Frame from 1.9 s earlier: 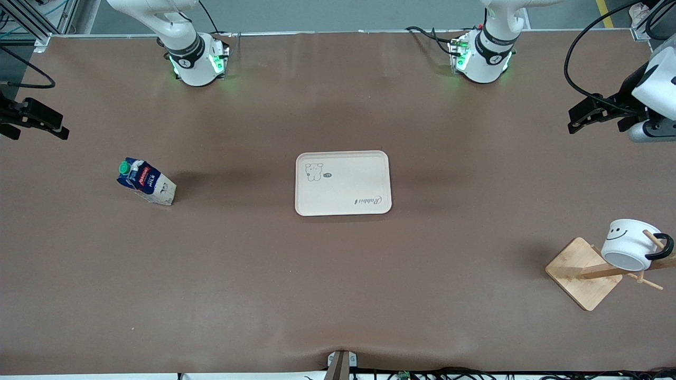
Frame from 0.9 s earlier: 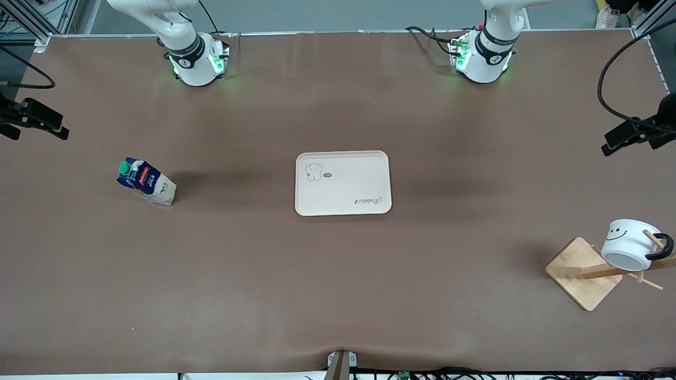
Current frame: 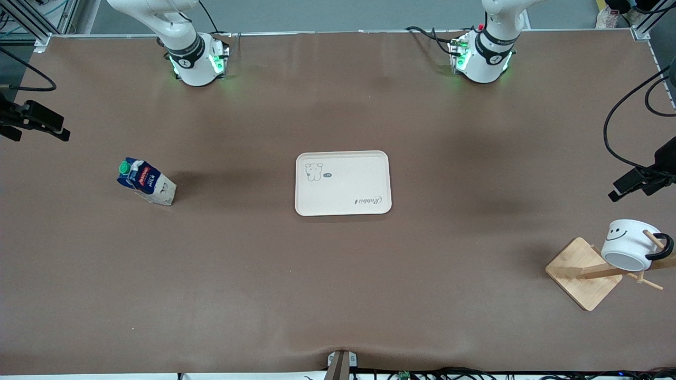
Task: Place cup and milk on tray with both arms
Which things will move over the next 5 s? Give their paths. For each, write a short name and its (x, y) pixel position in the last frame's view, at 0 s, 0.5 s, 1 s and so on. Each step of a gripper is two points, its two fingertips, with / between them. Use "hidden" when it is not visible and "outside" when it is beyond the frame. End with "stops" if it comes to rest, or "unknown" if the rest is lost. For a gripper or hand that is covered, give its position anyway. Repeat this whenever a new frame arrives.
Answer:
white smiley mug: (632, 245) (632, 245) (632, 245) (633, 248) (632, 250) (636, 252) (631, 247) (625, 241) (609, 229) (593, 216) (552, 205)
robot's left gripper: (613, 200)/(644, 194) (610, 220)/(639, 217) (609, 227)/(636, 226) (608, 233)/(631, 233) (611, 235)/(631, 235) (614, 236)/(620, 236) (614, 237)/(617, 237) (607, 228)/(610, 228) (607, 210)/(610, 210) (587, 197)/(590, 197) (539, 189)/(542, 190)
robot's right gripper: (21, 137)/(67, 137) (21, 137)/(67, 137) (21, 137)/(67, 137) (21, 137)/(67, 137) (21, 137)/(67, 137) (21, 137)/(67, 137) (18, 137)/(63, 138) (19, 138)/(64, 139) (19, 138)/(63, 139) (19, 140)/(63, 141) (32, 166)/(74, 167)

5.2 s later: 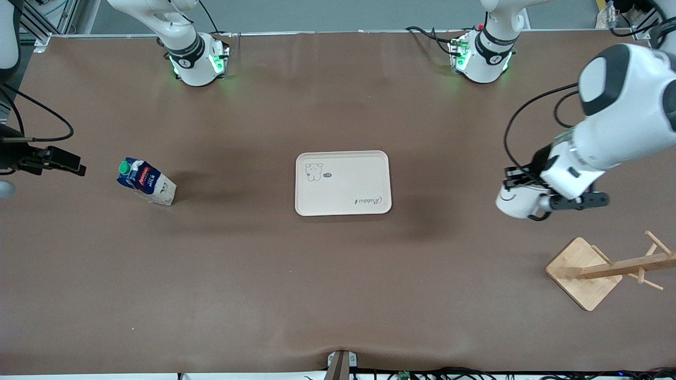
white smiley mug: (522, 201) (465, 190) (428, 182) (403, 175) (383, 172) (376, 172) stops
blue and white milk carton: (147, 183) (147, 183) (147, 183) (147, 183) (147, 183) (143, 184) (135, 185) (127, 187) (139, 190) (189, 187) (254, 181)
robot's left gripper: (507, 186)/(510, 185) (452, 181)/(455, 180) (414, 180)/(417, 179) (383, 174)/(386, 172) (364, 172)/(366, 171) (357, 173)/(359, 172) (357, 175)/(359, 173) (355, 177)/(361, 172) (351, 192)/(370, 172) (378, 195)/(400, 173) (436, 209)/(462, 187)
robot's right gripper: (41, 171)/(82, 172) (62, 176)/(99, 178) (84, 172)/(117, 174) (102, 169)/(133, 172) (120, 169)/(149, 172) (129, 168)/(145, 170) (115, 166)/(131, 167) (102, 170)/(119, 172) (114, 171)/(133, 169) (173, 165)/(191, 162) (236, 160)/(255, 160)

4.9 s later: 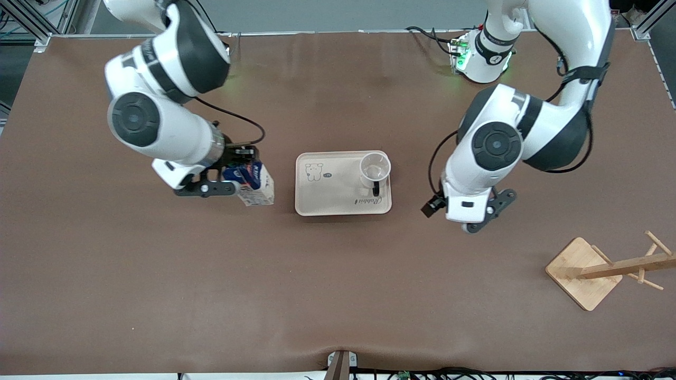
blue and white milk carton: (249, 182) (288, 178) (304, 177) (311, 176) (316, 174) stops
robot's left gripper: (430, 208)/(456, 186) (500, 203)/(526, 176) (548, 187)/(582, 164) (566, 177)/(605, 160) (581, 161)/(624, 152) (581, 137)/(625, 132) (571, 136)/(615, 130) stops
robot's right gripper: (230, 161)/(249, 160) (276, 160)/(294, 160) (295, 165)/(312, 165) (300, 162)/(316, 162) (303, 163)/(319, 163) (306, 165)/(324, 164) (300, 165)/(330, 163) (299, 168)/(330, 167) (300, 168)/(331, 169) (263, 174)/(297, 178) (180, 166)/(216, 176)

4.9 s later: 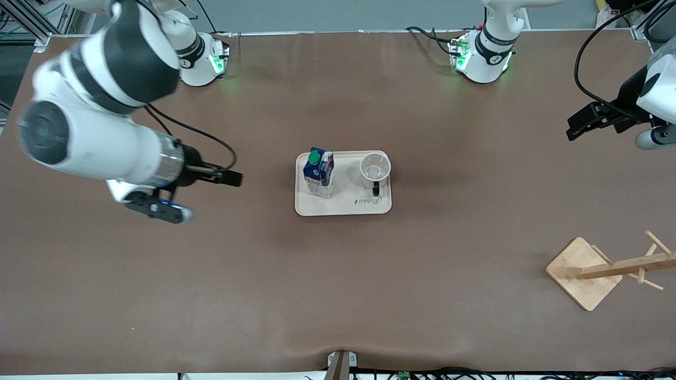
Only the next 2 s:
robot's right gripper: (205, 171)/(240, 180) (122, 151)/(161, 161) (51, 144)/(91, 144) (38, 141)/(82, 142) (41, 141)/(85, 142)

